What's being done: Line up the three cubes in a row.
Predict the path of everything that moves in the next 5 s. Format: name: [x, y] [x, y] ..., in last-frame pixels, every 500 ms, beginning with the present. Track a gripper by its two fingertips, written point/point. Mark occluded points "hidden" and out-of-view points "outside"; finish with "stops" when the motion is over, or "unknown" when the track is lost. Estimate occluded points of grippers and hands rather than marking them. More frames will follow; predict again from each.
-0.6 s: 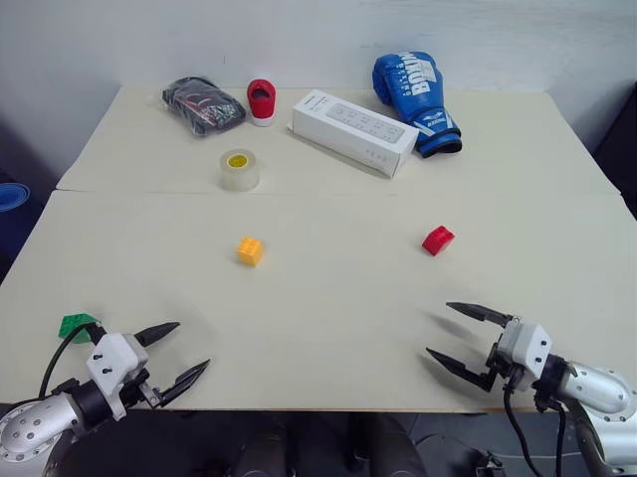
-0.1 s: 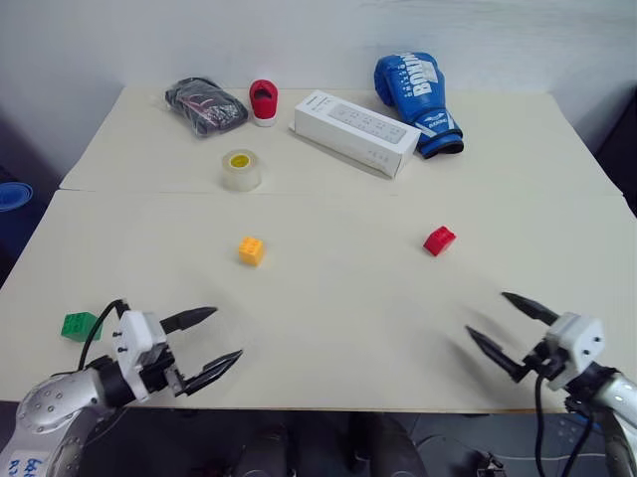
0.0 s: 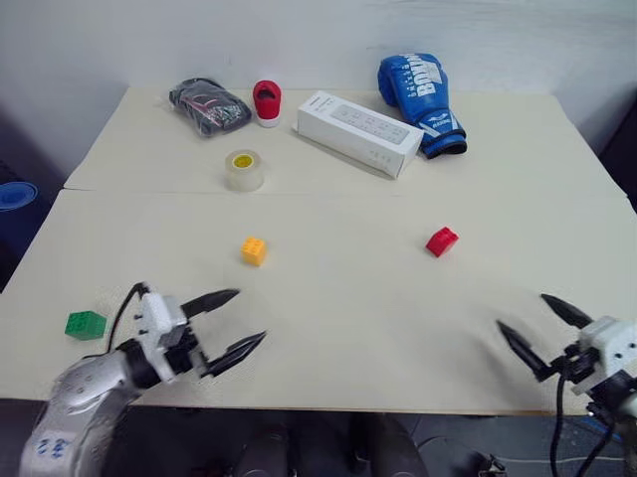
red toy brick: [439, 241] [441, 238] [443, 236] [407, 273] [394, 309] [399, 311] stops
green toy brick: [81, 328] [81, 328] [81, 328] [81, 328] [81, 328] [81, 328] [81, 328] [99, 326] [191, 316] [277, 310] [330, 315]
left gripper: [240, 291]/[267, 332] [266, 288]/[289, 332] [292, 285]/[312, 333] [285, 292]/[304, 340] [274, 295]/[294, 342] [146, 313]/[188, 334] [7, 374]/[68, 358] [44, 334]/[94, 323] [166, 313]/[193, 323] [279, 298]/[285, 324] [337, 306]/[335, 328]
right gripper: [540, 294]/[497, 320] [491, 260]/[461, 279] [441, 226]/[426, 237] [397, 262]/[394, 284] [379, 296]/[386, 324] [405, 269]/[405, 320] [413, 271]/[406, 328] [411, 275]/[405, 334] [434, 290]/[427, 347] [454, 302]/[444, 358] [458, 303]/[443, 359]

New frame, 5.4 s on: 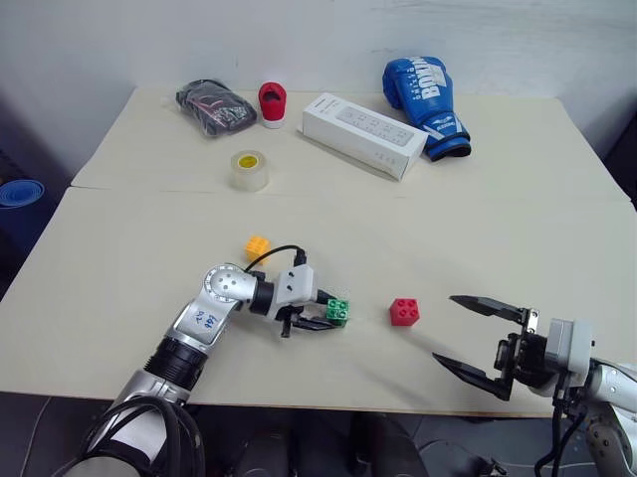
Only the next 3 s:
yellow toy brick: [251, 251] [251, 251] [251, 251] [251, 254] [252, 259] [254, 282] [270, 302]
left gripper: [343, 304]/[340, 326] [296, 292]/[301, 336] [181, 289]/[208, 317] [193, 254]/[223, 274] [237, 255]/[252, 271] [259, 272]/[264, 293] [278, 291]/[276, 314]
right gripper: [449, 297]/[432, 353] [449, 304]/[435, 360] [456, 285]/[437, 336] [445, 270]/[422, 320] [439, 264]/[414, 314] [440, 265]/[414, 315] [442, 269]/[420, 320]

